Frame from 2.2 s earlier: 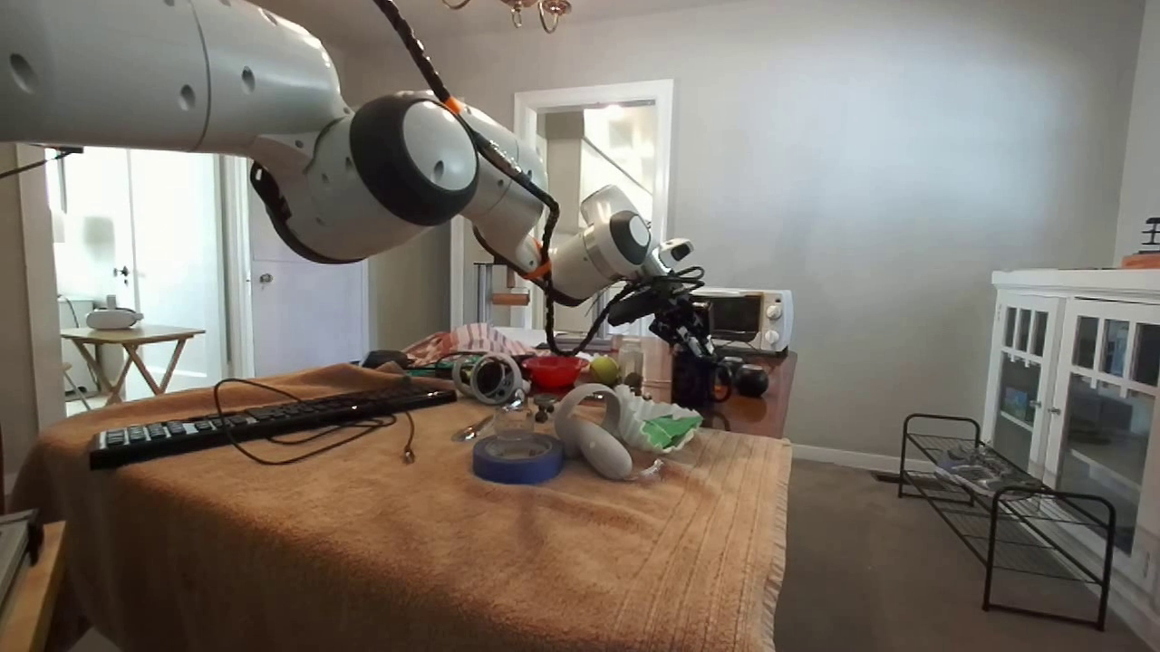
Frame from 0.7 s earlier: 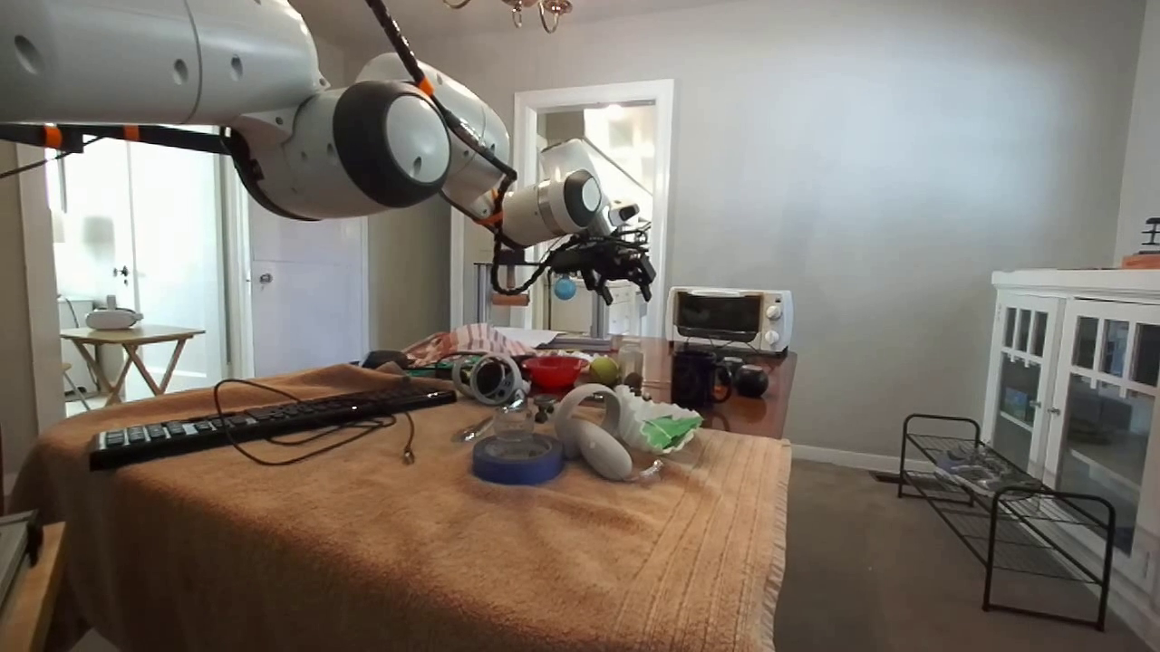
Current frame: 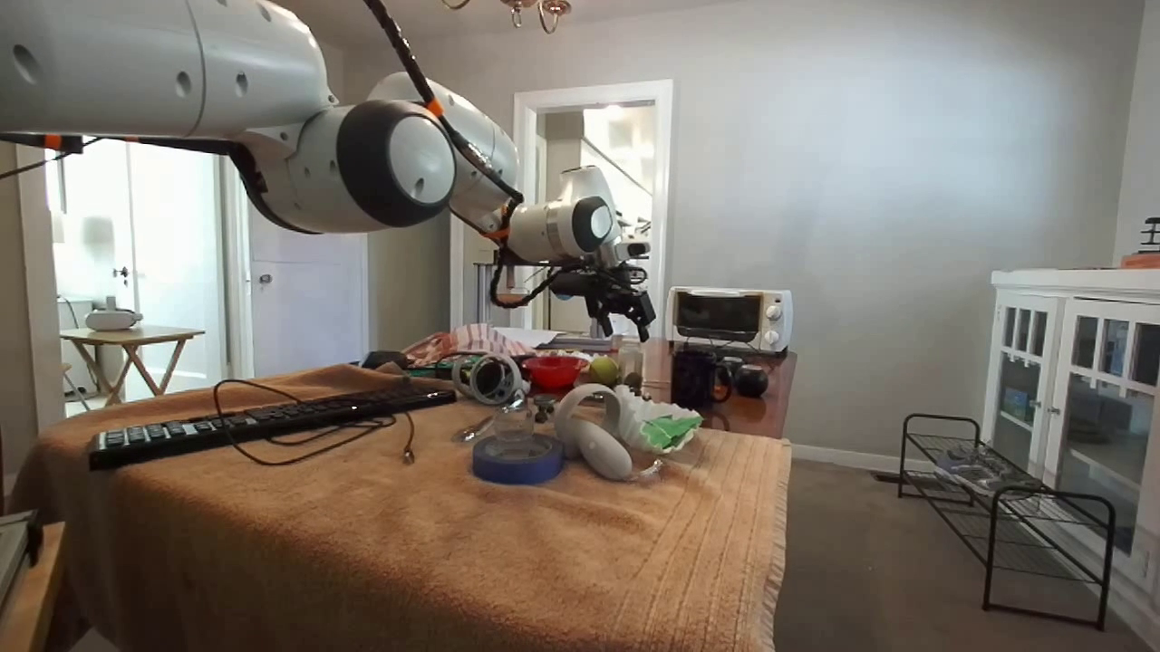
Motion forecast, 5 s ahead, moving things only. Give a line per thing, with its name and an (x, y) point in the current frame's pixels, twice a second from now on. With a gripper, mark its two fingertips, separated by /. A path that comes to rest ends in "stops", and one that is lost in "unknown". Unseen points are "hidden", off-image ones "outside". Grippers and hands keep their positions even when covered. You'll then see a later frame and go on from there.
small pale object: hidden hidden hidden hidden hidden hidden hidden (647, 397) (652, 386) (659, 342) (668, 327)
gripper: (645, 339)/(612, 335) (638, 359)/(604, 351) (641, 370)/(605, 363) (654, 377)/(615, 373) (662, 394)/(622, 392) (665, 393)/(628, 392) (663, 395)/(634, 393) (652, 395)/(644, 393) (657, 385)/(649, 384) (664, 338)/(656, 338) (678, 316)/(670, 317)

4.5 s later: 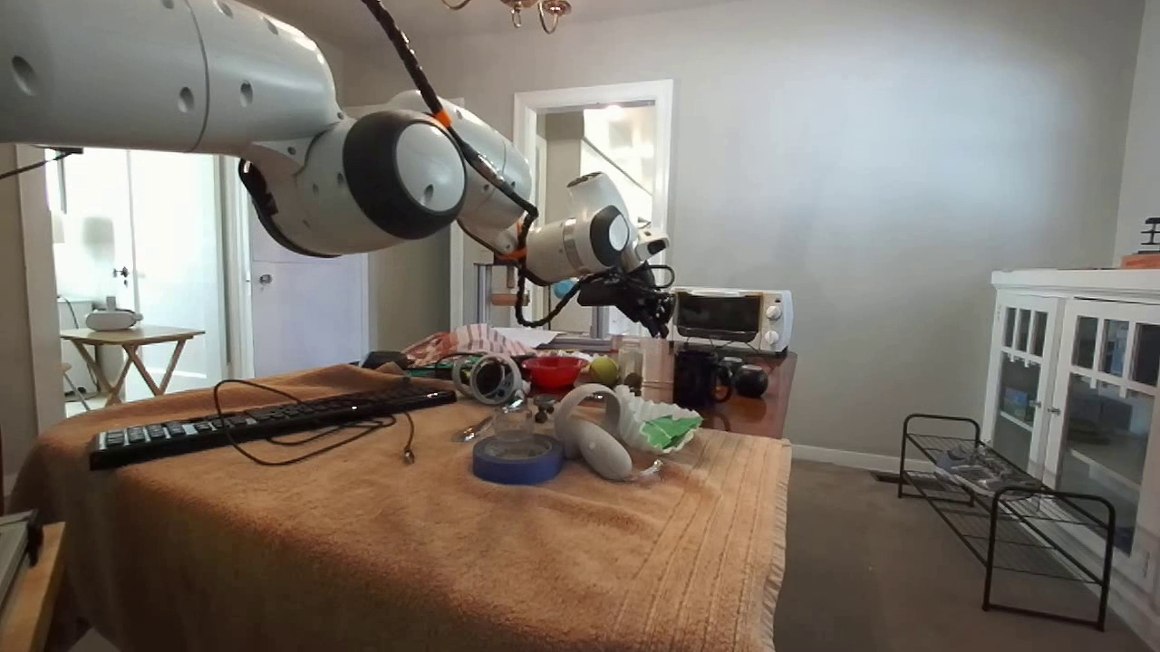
small pale object: (660, 339) (669, 327) (688, 335) hidden hidden hidden hidden hidden hidden hidden hidden
gripper: (665, 336)/(657, 336) (678, 316)/(670, 317) (695, 328)/(688, 330) (711, 344)/(695, 346) (695, 318)/(663, 321) (643, 301)/(611, 295) (623, 327)/(590, 320) (624, 330)/(591, 324) (623, 356)/(586, 350) (627, 375)/(587, 369) (630, 377)/(589, 372)

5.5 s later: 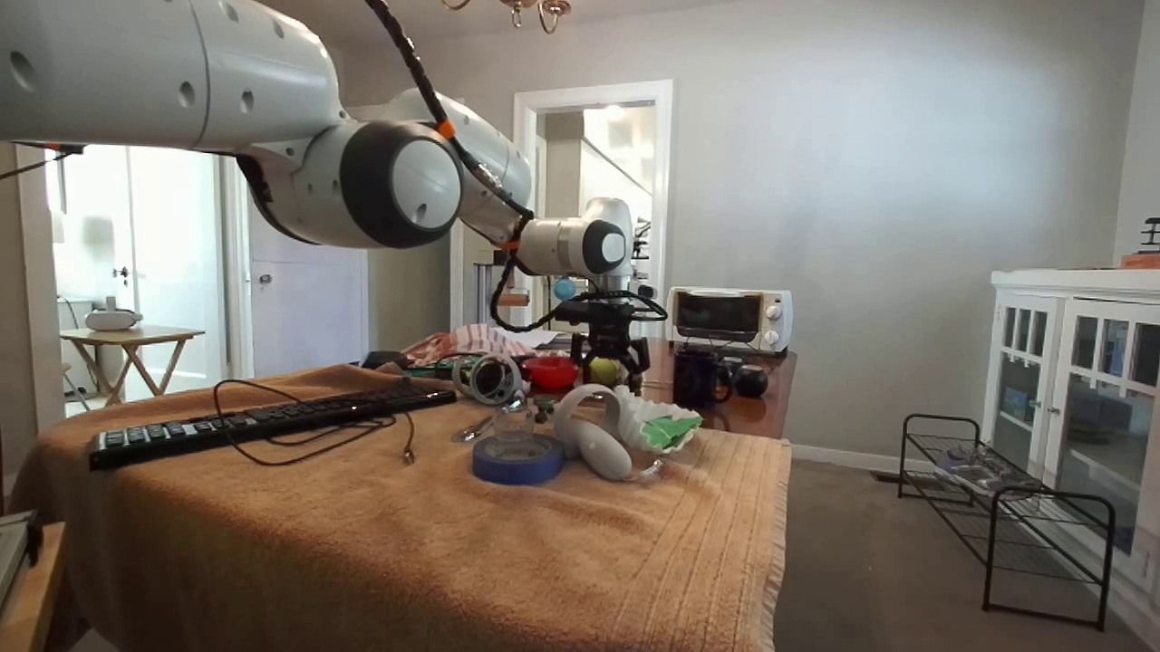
gripper: (632, 391)/(590, 386) (623, 389)/(581, 385) (618, 392)/(581, 390) (613, 399)/(590, 397) (610, 399)/(593, 398) (606, 399)/(599, 398) (625, 370)/(618, 371) (670, 348)/(663, 348) (703, 351)/(696, 352) (708, 348)/(702, 349) (708, 354)/(692, 355)

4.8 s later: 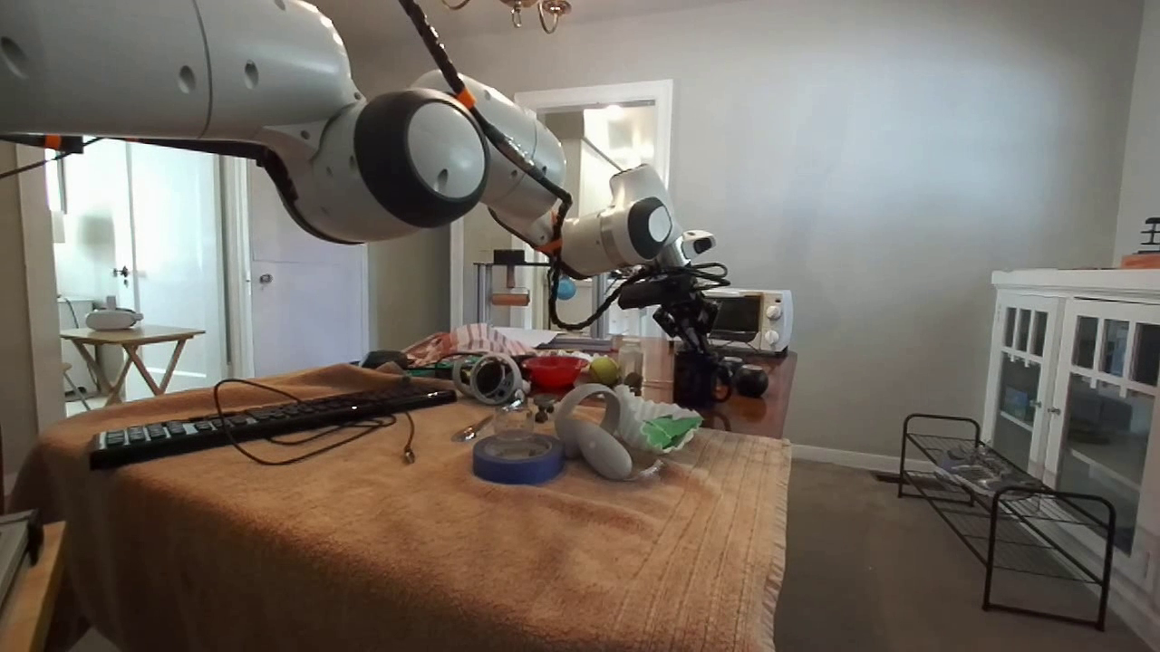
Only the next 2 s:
gripper: (707, 350)/(700, 350) (712, 351)/(682, 353) (697, 329)/(657, 332) (645, 309)/(607, 307) (630, 316)/(594, 313)

